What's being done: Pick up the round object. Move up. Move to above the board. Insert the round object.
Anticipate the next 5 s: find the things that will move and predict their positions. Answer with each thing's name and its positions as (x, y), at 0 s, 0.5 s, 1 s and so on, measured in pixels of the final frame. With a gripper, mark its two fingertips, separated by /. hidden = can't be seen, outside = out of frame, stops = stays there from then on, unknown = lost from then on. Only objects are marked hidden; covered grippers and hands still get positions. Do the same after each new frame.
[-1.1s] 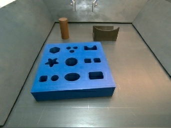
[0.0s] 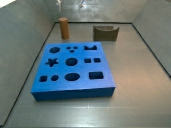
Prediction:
gripper: (79, 13)/(63, 12) (73, 19)/(56, 18) (73, 26)/(57, 25) (69, 26)/(62, 26) (70, 26)/(63, 25) stops

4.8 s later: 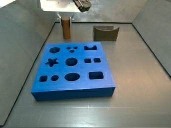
brown cylinder: (66, 28) (66, 27) (65, 27) (63, 20) (61, 11) (59, 3) (64, 5) (74, 13) (79, 21) (71, 34) (71, 49)
gripper: (70, 26)/(63, 26) (70, 26)/(63, 26) (70, 26)/(62, 25) (68, 19)/(60, 18) (66, 7)/(57, 7) outside outside (85, 10)/(71, 9) (88, 14)/(75, 13) (78, 33)/(65, 32) (78, 46)/(66, 45)

